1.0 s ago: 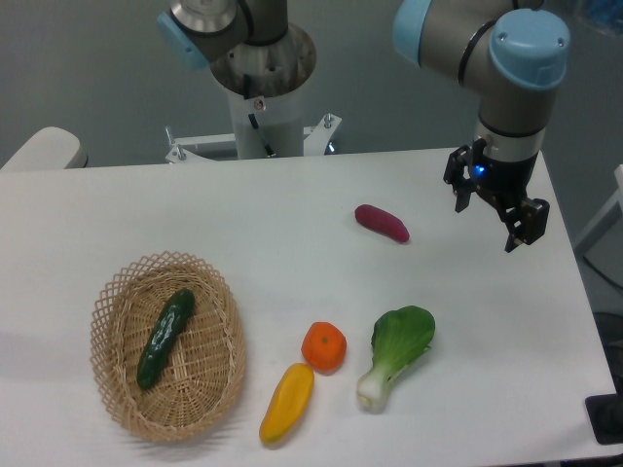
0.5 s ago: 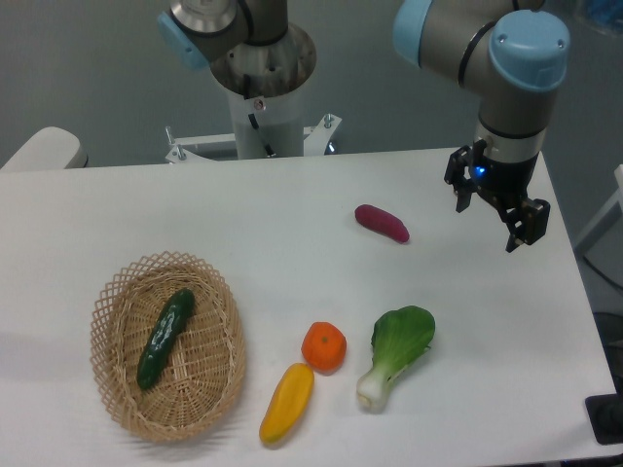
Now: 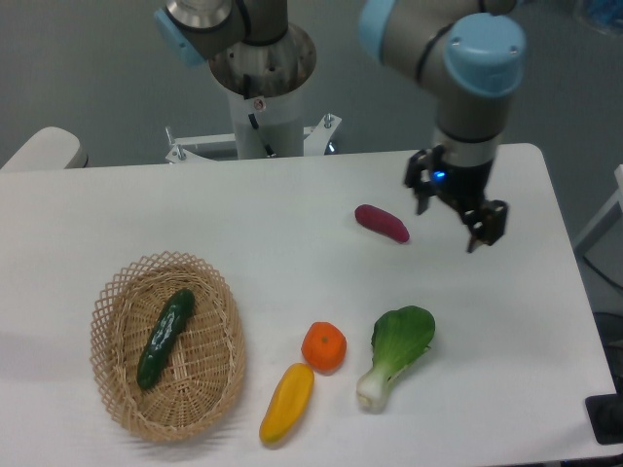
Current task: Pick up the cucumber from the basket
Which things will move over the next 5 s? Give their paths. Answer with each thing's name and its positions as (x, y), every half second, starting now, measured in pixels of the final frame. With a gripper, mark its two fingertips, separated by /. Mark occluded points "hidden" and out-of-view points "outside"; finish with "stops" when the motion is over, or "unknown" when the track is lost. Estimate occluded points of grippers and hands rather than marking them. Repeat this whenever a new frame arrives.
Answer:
dark green cucumber: (165, 338) (165, 338) (165, 338) (165, 338) (165, 338) (165, 338) (158, 351) (239, 339) (345, 320) (444, 286) (473, 278)
gripper: (474, 246)/(427, 211) (358, 271)/(301, 252) (248, 297)/(192, 286) (201, 323)/(151, 308) (191, 330)/(143, 314) (176, 331)/(161, 326) (169, 340)/(157, 335) (205, 344)/(193, 339) (353, 312)/(340, 306) (477, 277)/(465, 269) (492, 277)/(480, 269)

